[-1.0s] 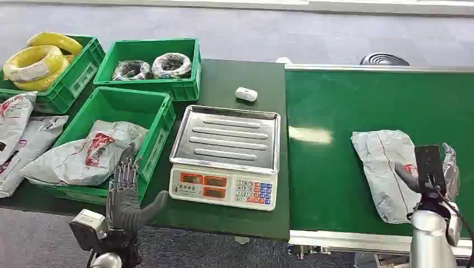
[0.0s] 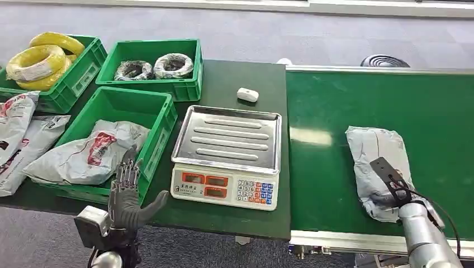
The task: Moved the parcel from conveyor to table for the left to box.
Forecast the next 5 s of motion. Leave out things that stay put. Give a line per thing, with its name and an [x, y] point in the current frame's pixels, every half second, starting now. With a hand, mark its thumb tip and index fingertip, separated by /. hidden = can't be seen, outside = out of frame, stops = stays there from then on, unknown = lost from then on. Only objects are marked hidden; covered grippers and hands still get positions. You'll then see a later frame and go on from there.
gray plastic parcel: [381, 173] [332, 137] [283, 101] [241, 78] [222, 106] [226, 128] [228, 132] [228, 132] [228, 132] [228, 133] [218, 129]
left robot hand: [165, 193]/[134, 147] [162, 190]/[130, 142] [159, 186]/[126, 136] [156, 182]/[121, 131] [153, 175]/[116, 125] [154, 173]/[118, 126] [164, 167]/[133, 121] [180, 148]/[153, 99] [212, 133]/[197, 85] [245, 147]/[243, 112] [240, 143]/[238, 112]
right robot hand: [373, 196]/[396, 172] [329, 167]/[353, 142] [286, 138]/[311, 112] [248, 119]/[273, 91] [234, 142]/[257, 111] [245, 147]/[258, 107] [280, 148]/[305, 108] [323, 164]/[362, 124] [325, 176]/[367, 136] [326, 172]/[370, 133] [327, 170]/[372, 130]

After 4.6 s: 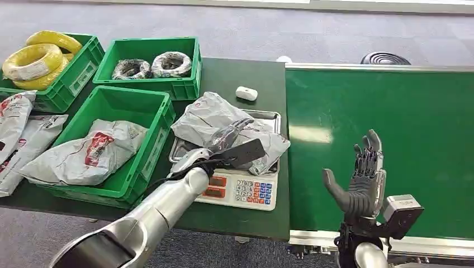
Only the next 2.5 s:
gray plastic parcel: [228, 133] [215, 129] [202, 124] [138, 81] [96, 104] [76, 129]
left robot hand: [251, 152]/[252, 120] [238, 141]/[235, 111] [224, 130]/[218, 101] [164, 82]/[150, 52] [136, 91]/[118, 67] [121, 107]/[99, 79]
right robot hand: [327, 171]/[372, 131] [327, 170]/[372, 130] [327, 170]/[372, 129] [328, 172]/[374, 134] [329, 177]/[375, 140] [327, 174]/[371, 138]

